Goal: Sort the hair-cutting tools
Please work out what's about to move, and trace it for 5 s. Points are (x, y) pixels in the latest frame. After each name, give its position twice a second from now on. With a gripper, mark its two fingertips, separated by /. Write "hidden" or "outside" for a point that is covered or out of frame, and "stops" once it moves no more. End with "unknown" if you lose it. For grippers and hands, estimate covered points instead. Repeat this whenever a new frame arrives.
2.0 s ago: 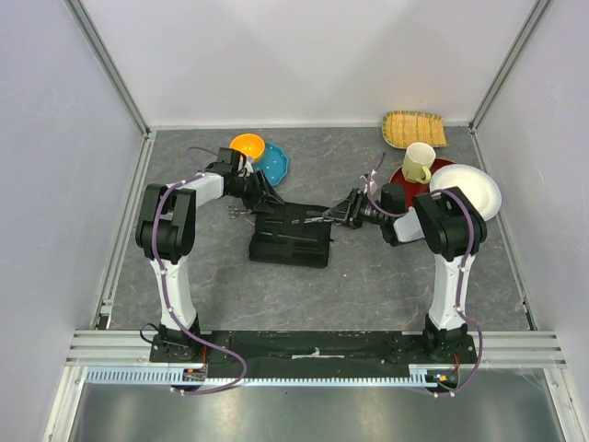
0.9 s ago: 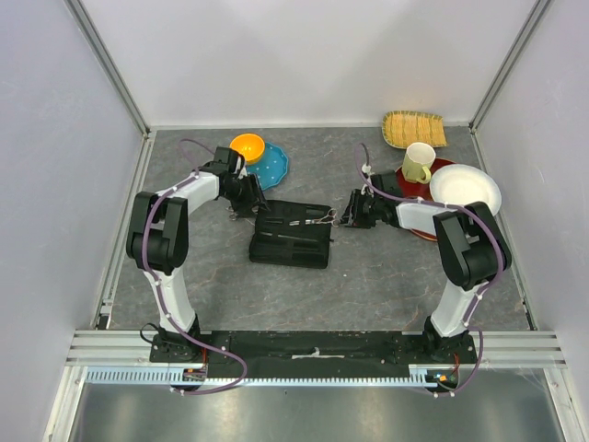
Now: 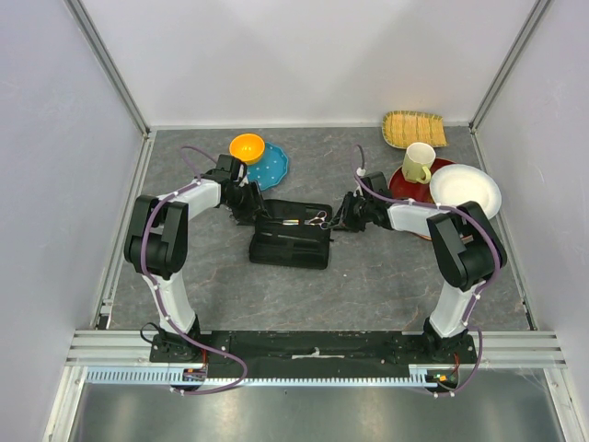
robot's right gripper: (330, 227)/(333, 228) (325, 229)/(328, 230) (317, 228)/(330, 232) (320, 220)/(335, 221) (328, 217)/(341, 217) (327, 225)/(332, 225) (327, 225)/(333, 226) (330, 224)/(333, 226) (329, 223)/(334, 226) (333, 223)/(335, 223) (330, 225)/(330, 225)

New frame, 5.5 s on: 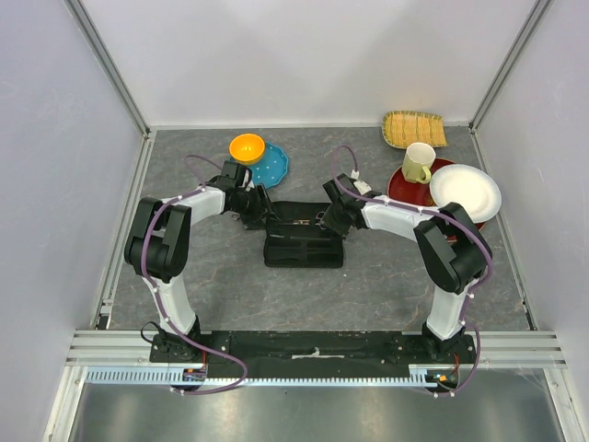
black tool case: (304, 235) (305, 235) (306, 235) (306, 235) (314, 236) (328, 236) stops
silver hair scissors: (308, 221) (310, 222) (310, 222) (310, 222) (320, 223) (336, 225) hidden hidden hidden hidden hidden
silver hair scissors: (248, 212) (248, 212) (248, 212) (248, 212) (251, 220) (252, 234) (252, 238) stops
robot's left gripper: (268, 227)/(281, 219) (254, 222)/(270, 213) (238, 199)/(252, 191) (244, 203)/(254, 198) (244, 214)/(254, 209) (250, 243)/(260, 237) (219, 229)/(229, 222) (193, 225)/(206, 214) stops
robot's right gripper: (324, 225)/(329, 228) (312, 198)/(325, 202) (293, 212)/(305, 213) (254, 222)/(263, 221) (263, 229)/(271, 229) (284, 224)/(294, 224) (251, 237)/(263, 232) stops

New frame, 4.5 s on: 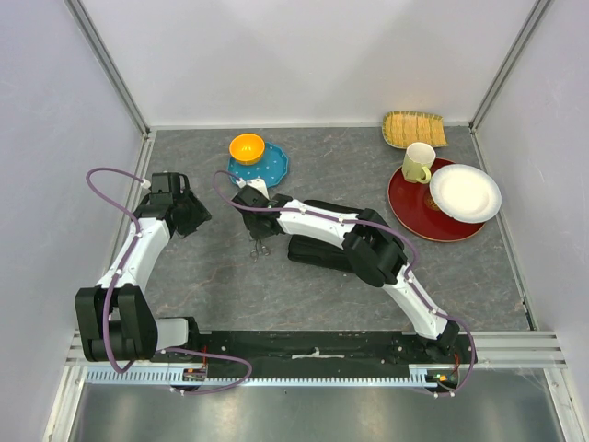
silver hair scissors: (257, 237) (256, 237) (262, 238) (270, 209) (265, 184) (267, 178) (274, 170) (275, 166) (271, 158) (276, 151) (277, 146)
robot's left gripper: (195, 227)/(209, 217) (196, 227)/(210, 216) (199, 226)/(212, 214) (219, 221)/(232, 209) (254, 204)/(267, 202) (270, 197)/(270, 197) (277, 193)/(277, 193) (274, 197)/(274, 197) (272, 186)/(270, 195) (265, 173)/(265, 170) (260, 159)/(255, 157)
robot's right gripper: (256, 235)/(267, 231) (255, 234)/(265, 231) (263, 234)/(263, 234) (271, 211)/(271, 211) (262, 180)/(262, 180) (254, 176)/(269, 179) (273, 151)/(287, 146) (273, 160)/(275, 157) (268, 147)/(268, 147) (280, 132)/(280, 132) (284, 130)/(284, 130)

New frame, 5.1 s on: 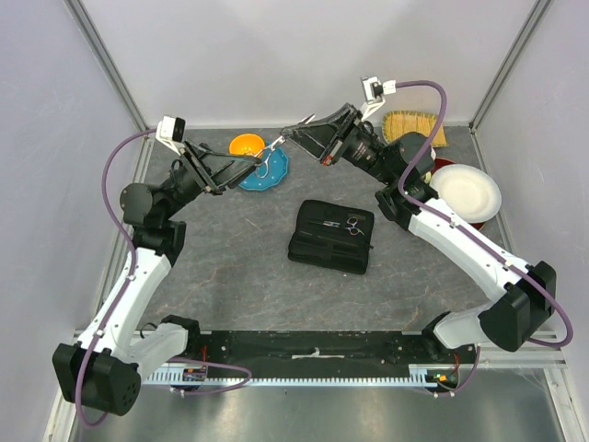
black tool case: (331, 237) (331, 237) (331, 237) (331, 237) (331, 237) (329, 239) (319, 252) (318, 257) stops
silver hair scissors: (341, 226) (341, 226) (341, 226) (341, 226) (341, 226) (336, 228) (316, 237) (314, 241) stops
silver hair scissors: (277, 145) (272, 143) (265, 159) (267, 183) (267, 199) (267, 202) (268, 215) (266, 240) (267, 248) stops
robot's left gripper: (261, 159)/(255, 157) (261, 159)/(261, 159) (250, 170)/(250, 170) (255, 200)/(255, 200) (256, 204)/(256, 204) (256, 206)/(256, 206) (257, 214)/(257, 214) (253, 245)/(253, 245) (256, 252)/(256, 252) stops
robot's right gripper: (284, 129)/(284, 129) (282, 128)/(282, 127) (306, 156)/(330, 160) (360, 216)/(379, 220) (369, 226)/(380, 228) (366, 222)/(366, 222) (335, 223)/(335, 223) (337, 226)/(347, 225) (338, 228)/(341, 228) stops

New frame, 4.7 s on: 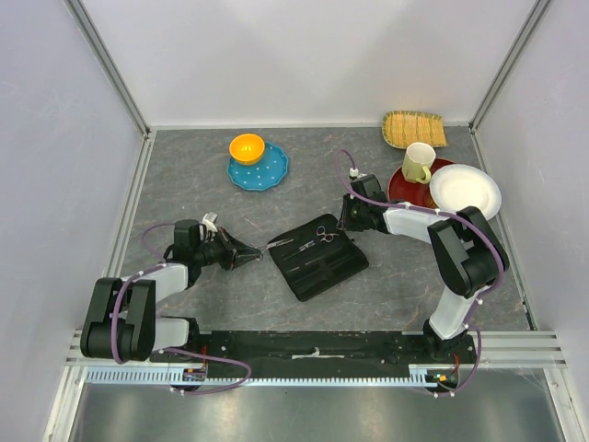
black tool case: (318, 257) (318, 257) (318, 257) (319, 258) (313, 258) (308, 258) (304, 259) stops
silver hair scissors: (269, 247) (269, 247) (272, 246) (275, 245) (282, 240) stops
robot's left gripper: (259, 252)/(259, 252) (260, 254)/(260, 254) (264, 252)/(264, 252) (269, 251)/(269, 251) (272, 246)/(272, 246) (279, 239)/(279, 239) (273, 244)/(283, 228) (264, 247)/(279, 227) (266, 246)/(267, 245) (266, 254)/(266, 254) (265, 255)/(265, 255)
robot's right gripper: (338, 228)/(341, 228) (339, 228)/(341, 228) (339, 228)/(340, 228) (338, 228)/(340, 228) (337, 229)/(338, 229) (333, 233)/(333, 233) (332, 233)/(332, 233) (337, 217)/(340, 218) (294, 230)/(294, 230) (274, 246)/(274, 246) (276, 243)/(276, 243)

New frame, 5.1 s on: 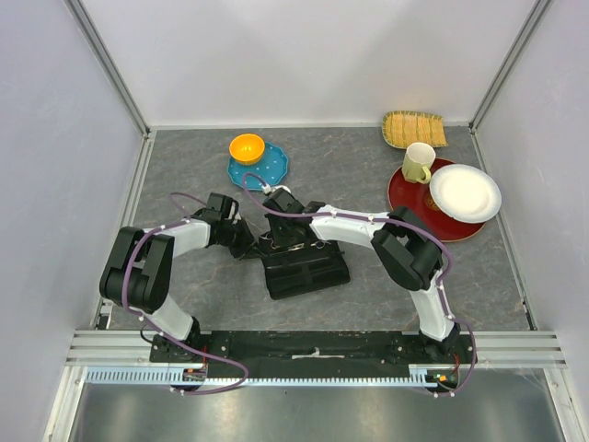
black tool case: (303, 260) (303, 260) (303, 262) (303, 262) (303, 262) (303, 262) (307, 259) (316, 259) (318, 261) (323, 258) (325, 258)
silver hair scissors: (304, 244) (304, 244) (306, 248) (306, 248) (306, 248) (306, 247) (309, 247) (321, 260) (322, 265) (327, 262) hidden
silver hair scissors: (282, 238) (285, 236) (293, 238) (294, 238) (294, 238) (294, 237) (297, 237) (313, 245) (320, 247) (324, 246) hidden
robot's left gripper: (265, 254)/(265, 254) (264, 253)/(264, 253) (259, 250)/(262, 248) (246, 257)/(246, 257) (245, 288)/(245, 288) (262, 296)/(262, 296) (272, 288)/(272, 288) (278, 268)/(278, 268) (283, 252)/(288, 249) (296, 244)/(305, 238) (308, 246)/(319, 240)
robot's right gripper: (278, 242)/(278, 242) (284, 241)/(284, 241) (296, 236)/(296, 236) (326, 199)/(329, 199) (330, 203)/(332, 202) (329, 205)/(330, 204) (327, 223)/(329, 223) (337, 242)/(338, 242) (336, 243)/(345, 243) (330, 224)/(344, 221) (325, 247)/(338, 242)

